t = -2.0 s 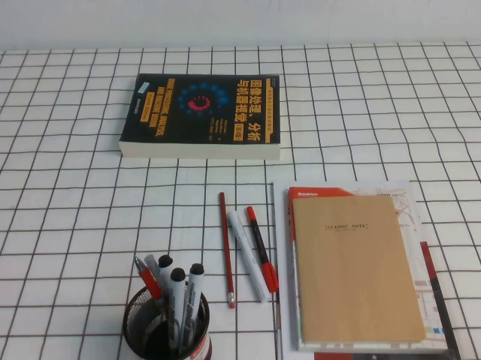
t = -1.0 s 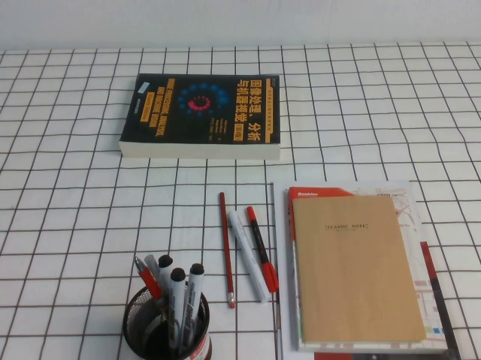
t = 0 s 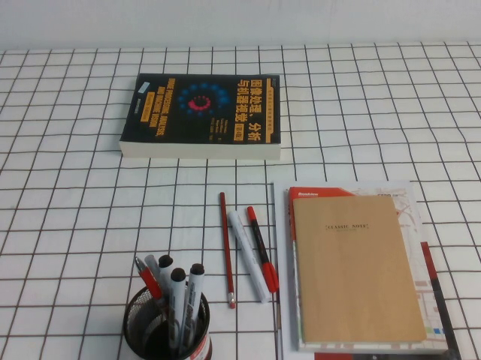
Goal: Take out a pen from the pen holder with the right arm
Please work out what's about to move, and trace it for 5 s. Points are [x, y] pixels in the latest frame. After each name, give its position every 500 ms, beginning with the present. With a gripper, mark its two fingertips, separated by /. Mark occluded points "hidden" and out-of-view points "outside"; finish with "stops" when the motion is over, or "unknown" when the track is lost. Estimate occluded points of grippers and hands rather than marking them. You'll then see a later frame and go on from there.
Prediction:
black robot gripper: outside outside outside [275, 284]/[289, 275] [232, 283]/[255, 272] [206, 293]/[240, 277] [202, 295]/[237, 279] [191, 294]/[226, 279] [186, 287]/[223, 274] [184, 279]/[220, 267] [183, 275]/[215, 265]

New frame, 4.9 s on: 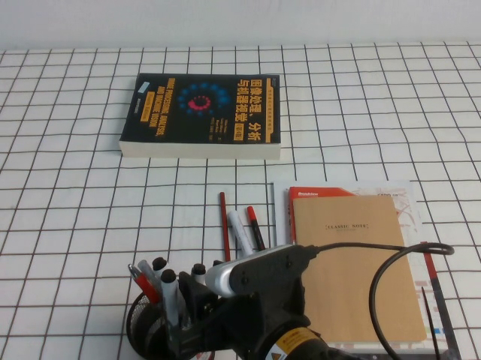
white marker with black cap: [193, 311] [195, 309] [195, 300] [204, 279] [216, 254] [228, 229] [222, 227] [211, 229] [206, 231] stops
black mesh pen holder: [171, 328] [176, 328] [178, 327] stops
black robot gripper: [182, 275]/[217, 265] [186, 272]/[206, 266] [185, 264]/[205, 256] [192, 239]/[211, 232] [201, 211]/[218, 206] [210, 183]/[226, 179] [208, 183]/[224, 181] [202, 191]/[219, 190] [208, 182]/[229, 180] [273, 192]/[279, 184] outside

